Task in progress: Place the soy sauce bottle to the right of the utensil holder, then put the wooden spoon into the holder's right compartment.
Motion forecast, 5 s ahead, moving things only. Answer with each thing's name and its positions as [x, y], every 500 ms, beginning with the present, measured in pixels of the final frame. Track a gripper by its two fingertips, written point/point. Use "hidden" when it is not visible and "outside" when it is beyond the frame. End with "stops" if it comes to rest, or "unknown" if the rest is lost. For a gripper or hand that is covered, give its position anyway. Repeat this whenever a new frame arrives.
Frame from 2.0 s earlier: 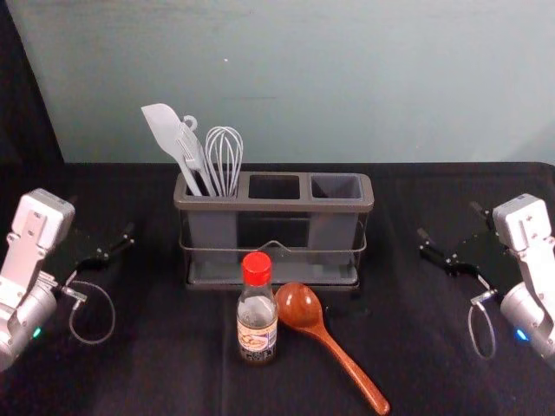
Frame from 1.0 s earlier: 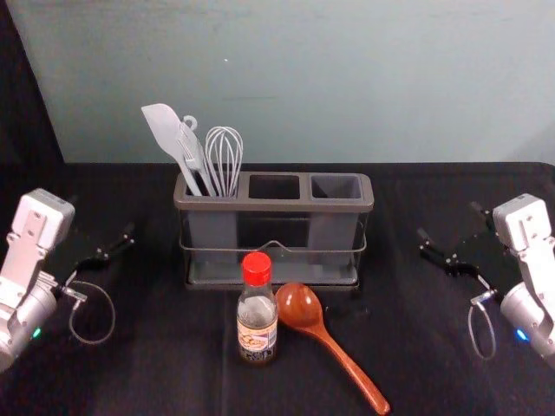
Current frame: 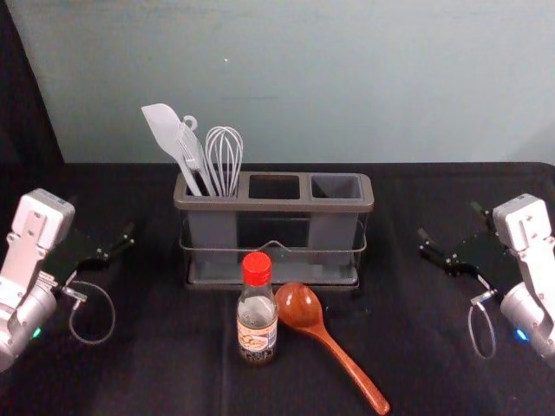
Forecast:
robot's right gripper: [421, 233]/[470, 206] [433, 210]/[488, 181] [430, 227]/[483, 193] [384, 259]/[428, 217] [323, 292]/[359, 242] [277, 311]/[310, 259] [252, 304]/[284, 252] [240, 292]/[271, 243] [231, 288]/[262, 238] [231, 287]/[262, 238] [233, 283]/[260, 240]

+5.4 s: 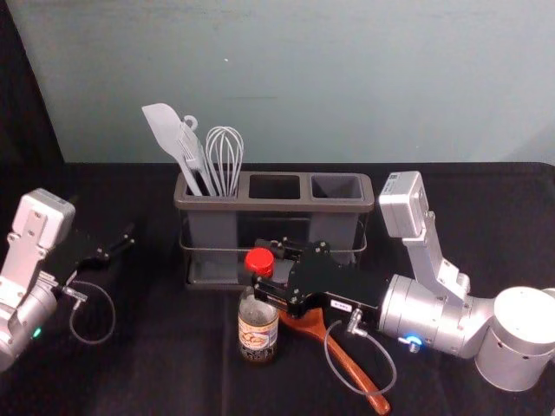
soy sauce bottle with red cap: [258, 309] [260, 306] [262, 302] [323, 316] [391, 314] [419, 277] [420, 242] [406, 226] [404, 224] [403, 225] [402, 230]
robot's right gripper: [239, 273]/[254, 248] [241, 270]/[253, 251] [243, 267]/[255, 247] [286, 285]/[298, 263] [386, 276]/[401, 257] [429, 232]/[445, 218] [411, 196]/[427, 184] [396, 183]/[412, 172] [394, 182]/[410, 172] [392, 184]/[408, 173] [392, 187]/[408, 177]

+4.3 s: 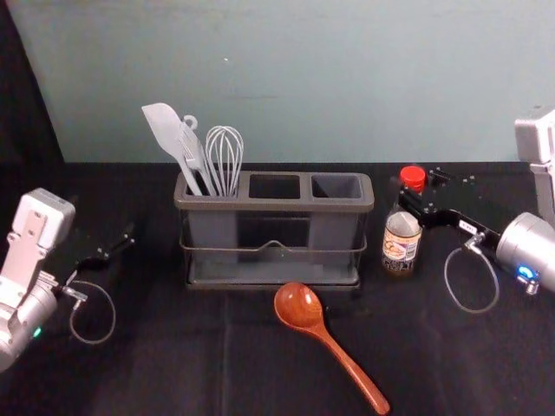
robot's right gripper: [393, 181]/[409, 171] [392, 187]/[408, 177] [386, 190]/[413, 172] [380, 195]/[421, 168] [396, 179]/[441, 149] [383, 180]/[425, 139] [314, 250]/[353, 200] [285, 323]/[324, 284] [287, 328]/[327, 296] [287, 327]/[326, 296] [282, 330]/[321, 299]

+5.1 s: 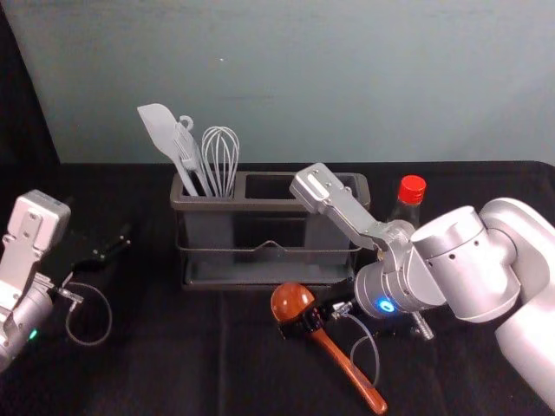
wooden spoon: [325, 338] [325, 338] [325, 338] [325, 338] [325, 338] [325, 338] [320, 329] [310, 293] [307, 217] [309, 123] [314, 83]
robot's right gripper: [282, 330]/[321, 298] [279, 330]/[318, 299] [280, 328]/[319, 298] [276, 325]/[314, 294] [273, 324]/[312, 293] [275, 323]/[310, 295] [274, 318]/[307, 292] [260, 278]/[293, 246] [263, 188]/[300, 150] [266, 78]/[307, 42] [273, 49]/[314, 18]

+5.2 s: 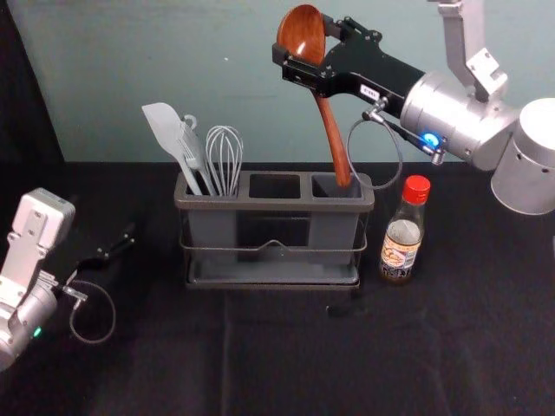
wooden spoon: [316, 82] [309, 89] [315, 116] [333, 130] [342, 143] [336, 157] [334, 173] [332, 184] [330, 192] [324, 189] [321, 186]
robot's right gripper: [275, 51]/[315, 22] [267, 61]/[305, 33] [274, 86]/[310, 59] [300, 97]/[337, 68] [322, 113]/[360, 83] [311, 125]/[348, 97] [309, 140]/[345, 115] [308, 151]/[344, 126] [306, 162]/[341, 137] [307, 164]/[344, 138] [305, 166]/[347, 135]

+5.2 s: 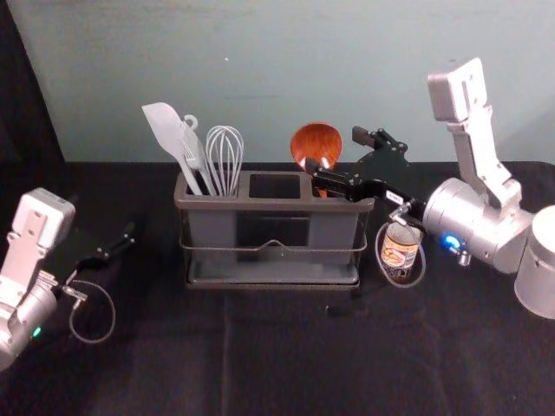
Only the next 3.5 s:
robot's right gripper: [308, 164]/[353, 133] [348, 185]/[406, 154] [391, 228]/[455, 211] [382, 258]/[441, 246] stops

